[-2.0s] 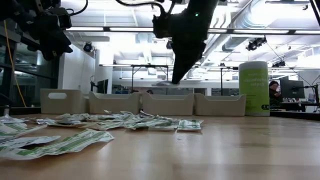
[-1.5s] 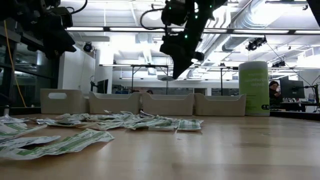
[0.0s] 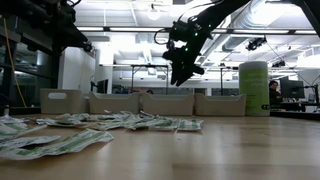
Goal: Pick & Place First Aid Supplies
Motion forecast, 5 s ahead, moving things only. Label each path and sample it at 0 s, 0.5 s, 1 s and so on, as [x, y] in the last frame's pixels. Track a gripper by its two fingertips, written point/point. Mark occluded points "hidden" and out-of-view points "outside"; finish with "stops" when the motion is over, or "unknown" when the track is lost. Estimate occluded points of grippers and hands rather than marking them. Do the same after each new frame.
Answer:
green and white wrapped bandage: [190, 125] [190, 125] [190, 125] [190, 125] [190, 125] [190, 125] [190, 125] [187, 122] [190, 111] [193, 99] [197, 78]
green and white wrapped bandage: [164, 121] [164, 121] [164, 121] [164, 121] [164, 121] [164, 121] [164, 121] [169, 120] [177, 122] [185, 124] [189, 124]
green and white wrapped bandage: [165, 125] [165, 125] [165, 125] [165, 125] [165, 125] [165, 125] [165, 125] [170, 127] [169, 121] [169, 116] [170, 122]
robot's left gripper: [87, 47]/[87, 42] [86, 48]/[87, 42] [85, 44]/[85, 38] [83, 44]/[82, 37] stops
robot's right gripper: [173, 85]/[177, 86] [184, 78]/[186, 81] [185, 69]/[185, 77] [188, 99]/[187, 104] [186, 112]/[185, 113] [188, 118]/[186, 118] [189, 121]/[187, 120] [195, 123]/[194, 123] [196, 121]/[196, 121] [188, 90]/[188, 90] [193, 56]/[193, 56]

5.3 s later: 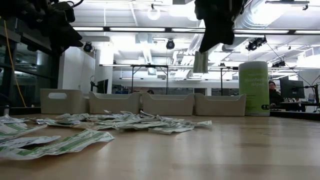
green and white wrapped bandage: [201, 62] [206, 71] [214, 84] [214, 93] hidden hidden hidden hidden hidden hidden hidden
robot's left gripper: [83, 46]/[82, 39] [83, 46]/[82, 40] [84, 51]/[85, 46] [84, 53]/[85, 48] [84, 53]/[85, 48] [84, 51]/[85, 46] [86, 46]/[85, 40] [107, 51]/[105, 48] [130, 62]/[130, 62] [163, 81]/[163, 81] [160, 87]/[160, 87]
robot's right gripper: [201, 52]/[201, 52] [210, 62]/[210, 62] [219, 77]/[219, 77] [222, 89]/[222, 89] [221, 92]/[224, 93] [201, 83]/[208, 87] [199, 82]/[206, 88] [219, 85]/[228, 91] [231, 95]/[240, 100] [241, 107]/[252, 112] [224, 97]/[246, 110]

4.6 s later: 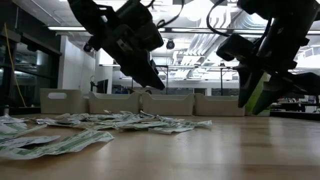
green and white wrapped bandage: [189, 124] [189, 124] [189, 124] [191, 122] [192, 122] [192, 123] [198, 123] [205, 112] [206, 80] [211, 75] [216, 85]
robot's left gripper: [164, 86]/[164, 86] [161, 87]/[161, 87] [165, 112]/[165, 112] [171, 125]/[171, 125] [171, 129]/[171, 129] [170, 130]/[170, 130] [174, 120]/[172, 120] [182, 40]/[182, 35] [147, 13]/[148, 9] [128, 22]/[127, 20] [132, 33]/[131, 29]
robot's right gripper: [243, 108]/[255, 114] [223, 97]/[245, 111] [210, 91]/[230, 106] [205, 94]/[225, 108] [189, 111]/[208, 129] [197, 120]/[201, 123] [200, 123]/[200, 123] [213, 111]/[213, 111] [209, 73]/[209, 73] [215, 69]/[215, 69] [221, 81]/[221, 81]

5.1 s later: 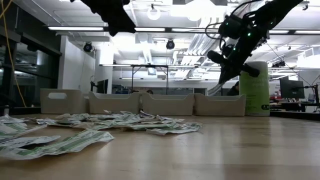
green and white wrapped bandage: [217, 88] [213, 97] hidden hidden hidden hidden hidden hidden hidden hidden hidden
small white packet: [166, 118] [166, 118] [166, 118] [166, 118] [166, 118] [166, 118] [166, 118] [166, 118] [166, 118] [167, 118] [170, 112]
robot's left gripper: [136, 31]/[136, 27] [142, 34]/[143, 29] [146, 43]/[147, 38] [150, 69]/[152, 64] [149, 91]/[152, 87] [156, 109]/[162, 104] [153, 116]/[164, 108] [156, 121]/[169, 112] [160, 120]/[172, 111] [162, 119]/[166, 116] [164, 116]/[164, 116]
robot's right gripper: [220, 84]/[220, 84] [211, 95]/[212, 95] [205, 88]/[213, 91] [196, 60]/[202, 65] [194, 62]/[200, 69] [197, 66]/[203, 72] [198, 67]/[204, 73] [200, 69]/[206, 75] stops

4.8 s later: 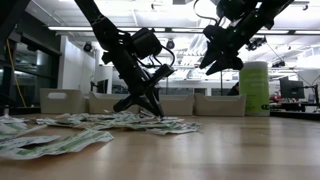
small white packet: [168, 118] [172, 103] [168, 85] [163, 77] [162, 83] [161, 89] [160, 93] hidden hidden hidden hidden
robot's left gripper: [163, 118]/[163, 118] [167, 103]/[167, 103] [164, 79]/[164, 79] [159, 73]/[159, 73] [155, 84]/[155, 84] [157, 90]/[157, 90] [156, 91]/[158, 91] [154, 89]/[159, 87] [145, 84]/[152, 81] [140, 97]/[148, 93] [138, 108]/[145, 104]
robot's right gripper: [200, 69]/[206, 74] [200, 69]/[206, 74] [200, 69]/[206, 74] [200, 69]/[205, 74] [200, 69]/[205, 74] [200, 69]/[205, 74] [200, 69]/[206, 74] [204, 72]/[209, 77] stops

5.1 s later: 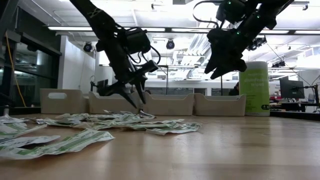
small white packet: [147, 114] [147, 114] [148, 115] [149, 115] [152, 107] [154, 94] [155, 81] [152, 87] [155, 93] hidden hidden
robot's left gripper: [138, 108]/[146, 104] [137, 113]/[145, 110] [144, 114]/[151, 110] [144, 119]/[150, 115] [145, 116]/[145, 116] [152, 85]/[152, 85] [151, 79]/[151, 79] [148, 87]/[148, 87] [152, 91]/[152, 91] [151, 89]/[155, 87] [142, 83]/[146, 81]

